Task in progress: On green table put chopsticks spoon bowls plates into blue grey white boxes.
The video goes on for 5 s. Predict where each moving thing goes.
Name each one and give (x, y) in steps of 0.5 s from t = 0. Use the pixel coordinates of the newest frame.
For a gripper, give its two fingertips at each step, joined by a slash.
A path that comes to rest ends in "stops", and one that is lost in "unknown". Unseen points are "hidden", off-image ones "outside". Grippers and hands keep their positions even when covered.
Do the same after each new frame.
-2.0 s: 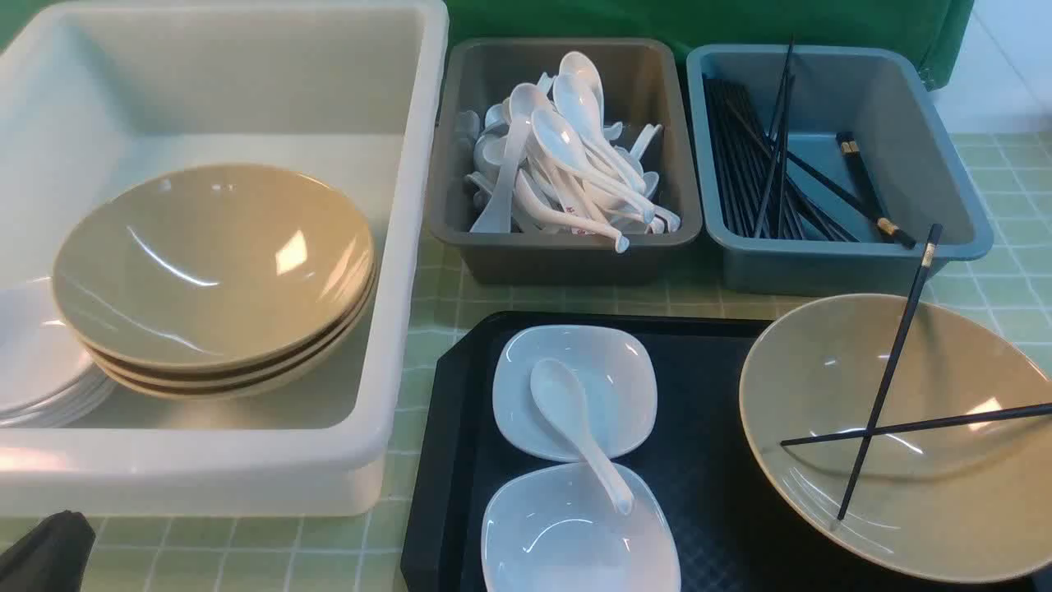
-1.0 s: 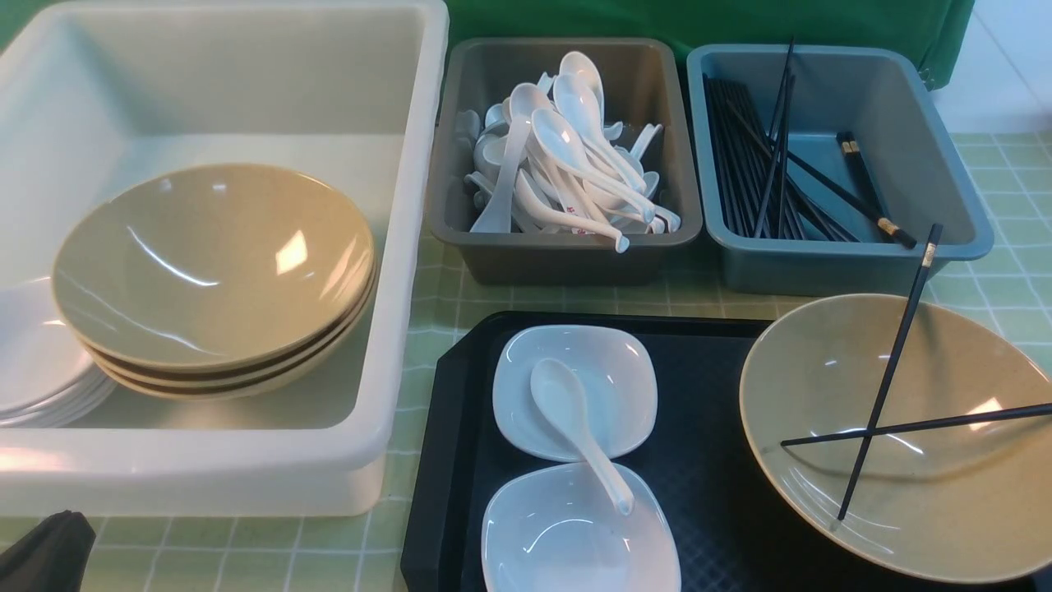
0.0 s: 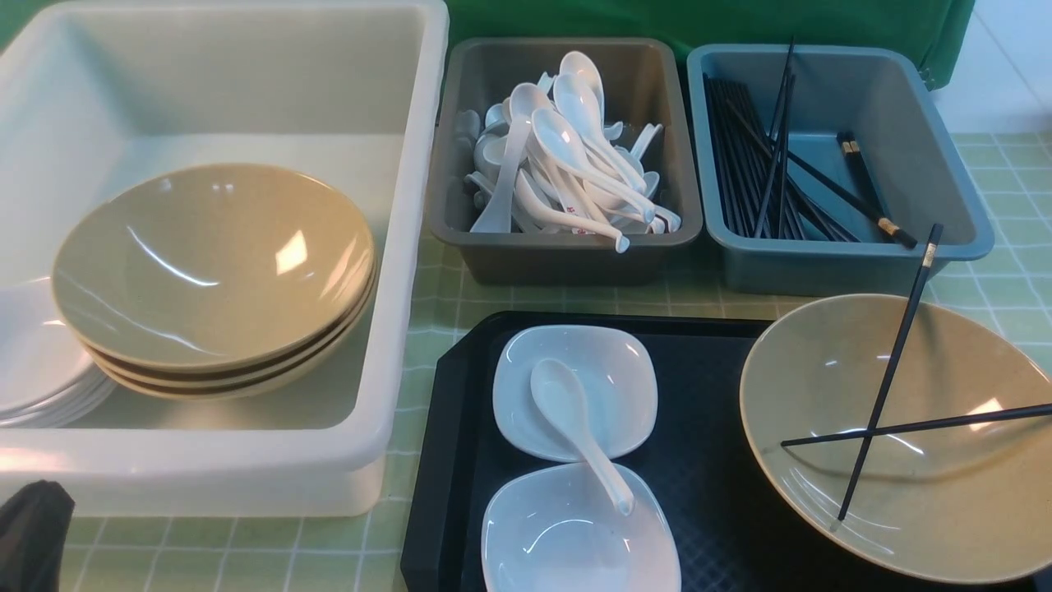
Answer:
black chopstick with gold band: (937, 424) (937, 424) (937, 424) (937, 424) (937, 424) (937, 424) (937, 424) (947, 423) (950, 420) (935, 398) (924, 389)
robot's left gripper: (59, 501)/(59, 501) (43, 481)/(43, 481) outside outside outside (265, 415)/(265, 415) (313, 382)/(313, 382) (315, 397)/(315, 397) (317, 426)/(318, 426) stops
robot's right gripper: outside outside outside outside outside (1025, 445)/outside (914, 387)/(970, 428) (893, 354)/(962, 399) (920, 374)/(994, 417) (900, 341)/(973, 372) (844, 333)/(915, 356)

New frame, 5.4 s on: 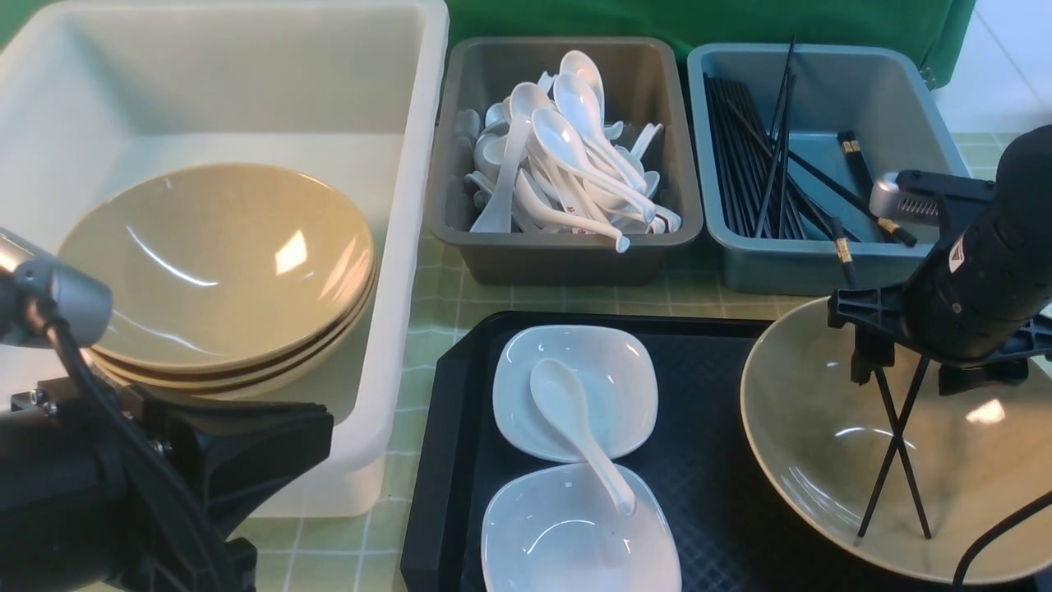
black chopstick with gold band: (881, 378) (898, 386) (916, 362) (893, 299) (861, 229) (809, 132) (802, 132) (827, 168) (847, 192) hidden hidden
black chopstick with gold band: (916, 381) (906, 387) (919, 367) (896, 305) (864, 233) (812, 135) (805, 135) (841, 168) (866, 191) hidden hidden
white soup spoon: (577, 431) (577, 431) (577, 431) (577, 431) (577, 431) (577, 431) (577, 431) (577, 431) (577, 431) (577, 431) (564, 412)
robot's left gripper: (318, 432)/(318, 432) (317, 432)/(318, 432) (317, 431)/(317, 432) (317, 431)/(317, 432) (317, 432)/(317, 432) (322, 430)/(322, 431) (346, 435)/(346, 435) (342, 420)/(343, 420) (231, 401)/(231, 401) (169, 432)/(169, 432) (175, 441)/(175, 441)
robot's right gripper: (854, 344)/(928, 361) (879, 351)/(897, 355) (896, 336)/(905, 338) (895, 300)/(904, 302) (896, 224)/(905, 228) (812, 114)/(818, 119) (791, 107)/(800, 114) (807, 60)/(850, 78) (674, 200)/(727, 189) (564, 460)/(615, 438) (588, 485)/(607, 476)

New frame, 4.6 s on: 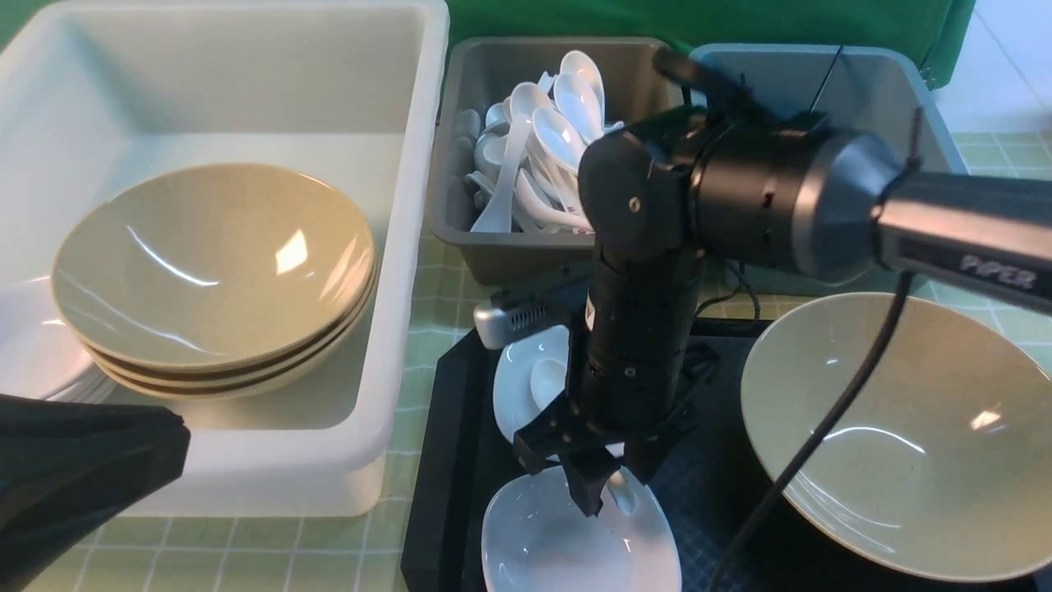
white soup spoon: (577, 431) (561, 408) (551, 137) (616, 72) (604, 117) (605, 120) (605, 120) (605, 120) (605, 120) hidden (605, 120)
large beige bowl: (912, 437) (912, 437) (912, 437) (912, 437) (912, 437) (912, 437) (913, 439) (916, 444) (918, 449) (687, 359) (215, 141)
robot's left gripper: (167, 434)/(167, 434) (175, 441)/(175, 441) (176, 402)/(176, 402) (176, 400)/(176, 400) (176, 434)/(176, 434) (370, 419)/(370, 419) (542, 345)/(568, 354) (731, 385)/(786, 391) (780, 394)/(784, 394) (708, 263)/(711, 263) (48, 102)/(51, 100)
robot's right gripper: (564, 474)/(615, 453) (589, 467)/(605, 460) (573, 206)/(590, 204) (596, 119)/(613, 123) (604, 133)/(666, 131) (726, 90)/(775, 70) outside outside outside outside outside

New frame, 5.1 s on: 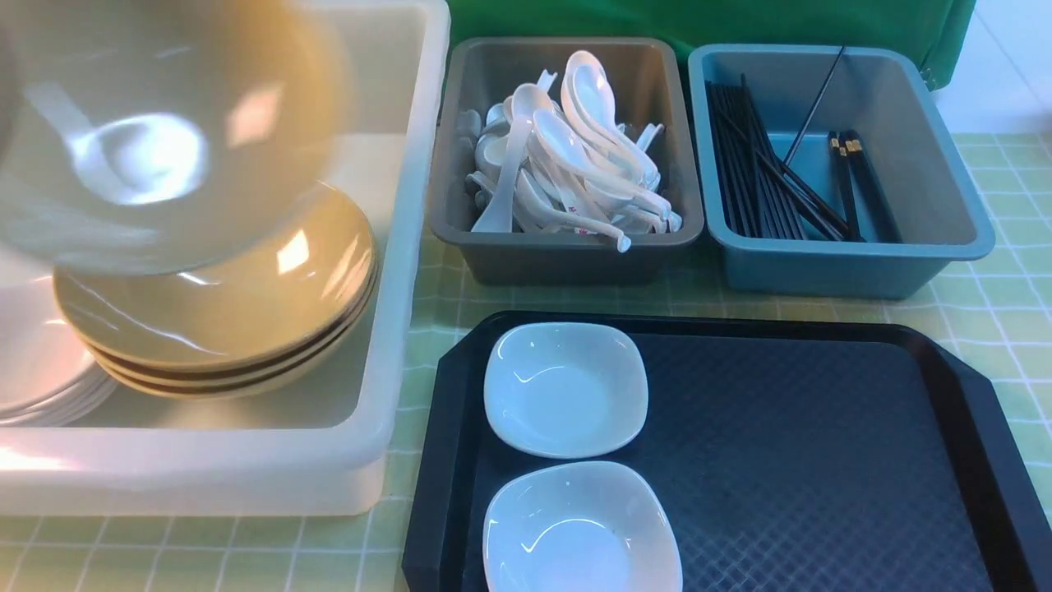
large beige bowl: (151, 112) (142, 220) (192, 247) (209, 255) stops
small white square dish: (565, 390) (565, 390) (565, 390) (565, 390) (565, 390) (565, 390) (565, 390) (569, 391) (620, 404) (736, 436) (757, 451)
small white square dish: (580, 546) (580, 546) (580, 546) (580, 546) (580, 546) (580, 546) (580, 546) (582, 550) (587, 565) (590, 579) (590, 579)
robot's left gripper: outside (4, 265)/(6, 263) (74, 272)/(76, 270) (32, 293)/(96, 250) (203, 174)/(296, 191) (412, 440)/(457, 485) (421, 477)/(456, 514) (424, 471)/(460, 506) (425, 461)/(463, 492) (429, 432)/(468, 460) (526, 433)/(561, 452)
robot's right gripper: outside outside outside outside (953, 313)/(967, 308) (646, 378)/(690, 378) (610, 365)/(649, 372) (626, 373)/(639, 376) (650, 358)/(656, 359) (814, 406)/(820, 407) (815, 431)/(855, 436)

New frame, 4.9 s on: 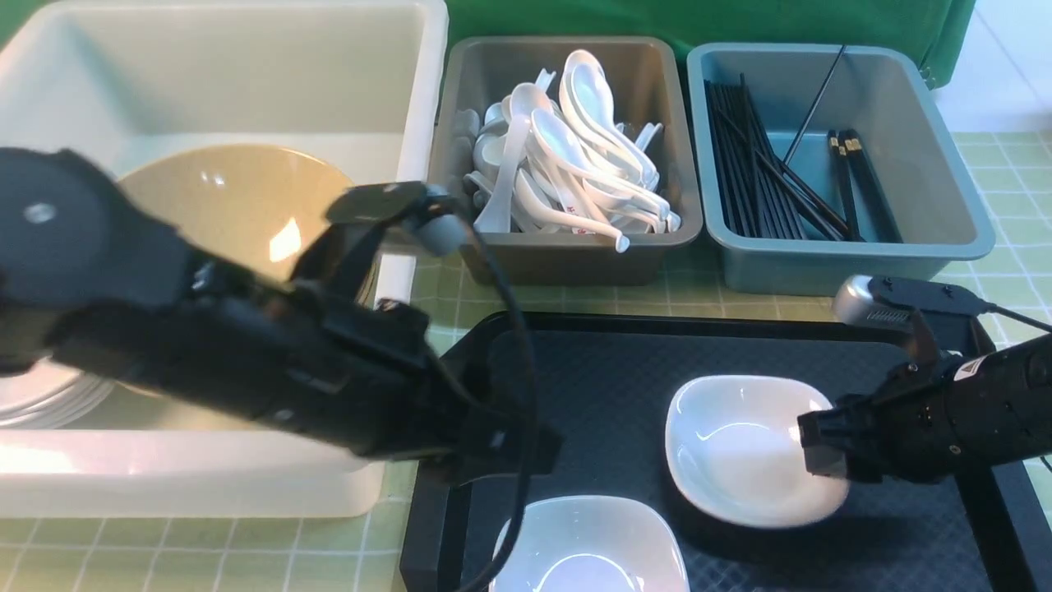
small white square dish: (756, 451) (759, 455) (761, 456) (739, 397) (539, 160) (180, 174) (172, 203) (94, 259) (16, 314) (0, 338) (3, 340)
robot's left gripper: (503, 446)/(540, 464) (580, 371)/(638, 400) (651, 420)/(717, 441) (696, 428)/(699, 428) (437, 107)/(439, 106) (107, 222)/(109, 221) (117, 213)/(119, 211) outside outside outside outside
robot's right gripper: (822, 429)/(848, 432) (838, 405)/(910, 399) (967, 440)/(1039, 410) (980, 464)/outside (964, 416)/(1025, 353) (922, 361)/(934, 340) (918, 371)/(920, 368) (918, 392)/(920, 388) (900, 432)/(901, 427) (899, 373)/(901, 368) (899, 373)/(901, 367)

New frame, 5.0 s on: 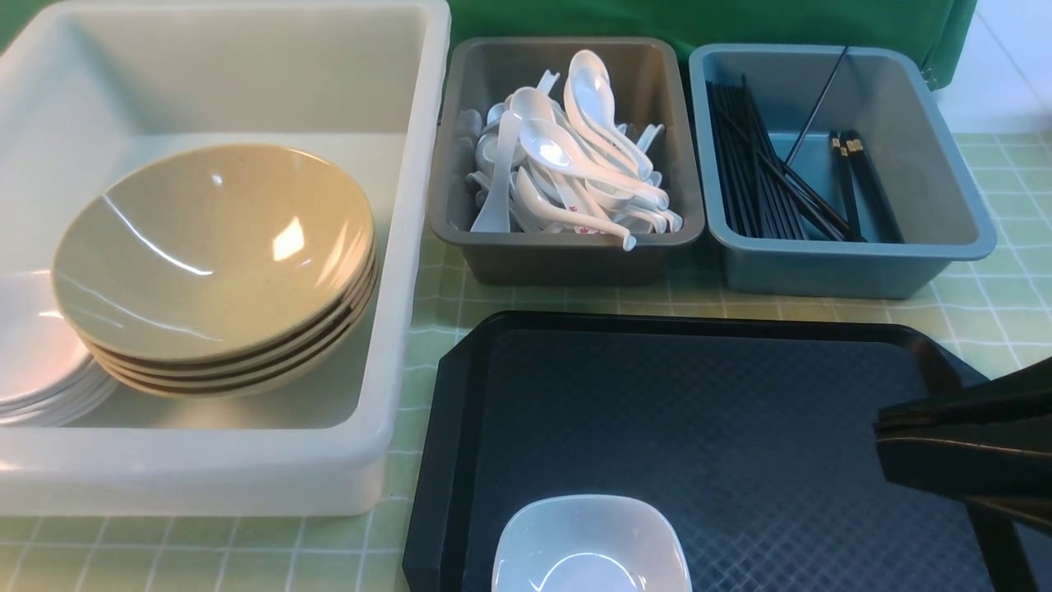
small white square dish: (590, 579) (590, 579) (590, 579) (634, 525) (676, 496) (710, 474) (710, 474) (710, 473) (707, 471) (483, 312) (181, 194)
robot's left gripper: outside (205, 311)/(270, 323) (293, 484)/(353, 501) (317, 467)/(377, 480) (345, 410)/(404, 414) (368, 435)/(427, 437) (544, 424)/(598, 434) (620, 452)/(672, 461) (658, 472)/(662, 473) (511, 255)/(513, 255) outside
robot's right gripper: (899, 373)/(901, 367) (738, 433)/(750, 426) (664, 562)/(701, 552) (694, 496)/(699, 495) (774, 445)/(784, 445) (770, 403)/(820, 398) (884, 424)/(937, 394) (965, 474)/(1023, 432) (964, 474)/(1021, 428) (885, 296)/(888, 287) (557, 339)/(558, 335)

